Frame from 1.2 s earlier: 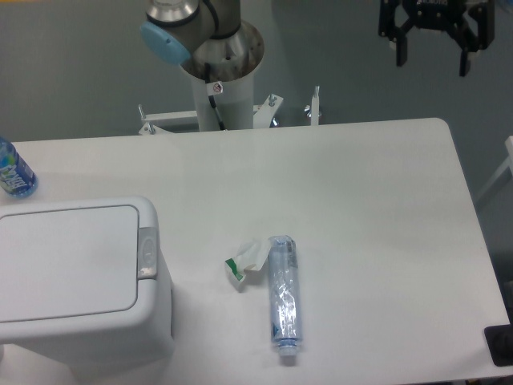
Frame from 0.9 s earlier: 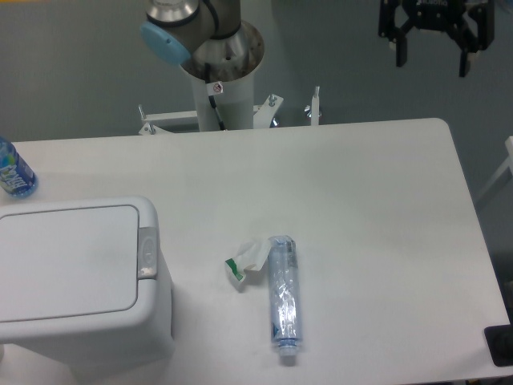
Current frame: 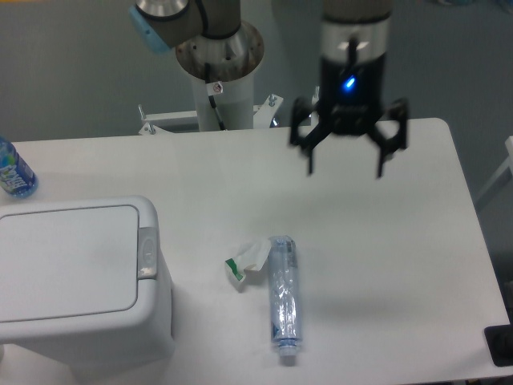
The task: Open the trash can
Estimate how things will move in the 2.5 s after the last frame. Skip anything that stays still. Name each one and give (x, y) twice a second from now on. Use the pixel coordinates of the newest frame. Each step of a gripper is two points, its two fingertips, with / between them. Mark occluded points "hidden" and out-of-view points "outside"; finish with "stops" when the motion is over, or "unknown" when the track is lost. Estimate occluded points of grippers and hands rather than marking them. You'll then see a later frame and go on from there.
gripper: (382, 169)/(319, 165) (288, 235)/(227, 241) (237, 252)/(176, 253) (213, 257)/(151, 257) (214, 260)/(153, 260) (217, 264)/(156, 265)

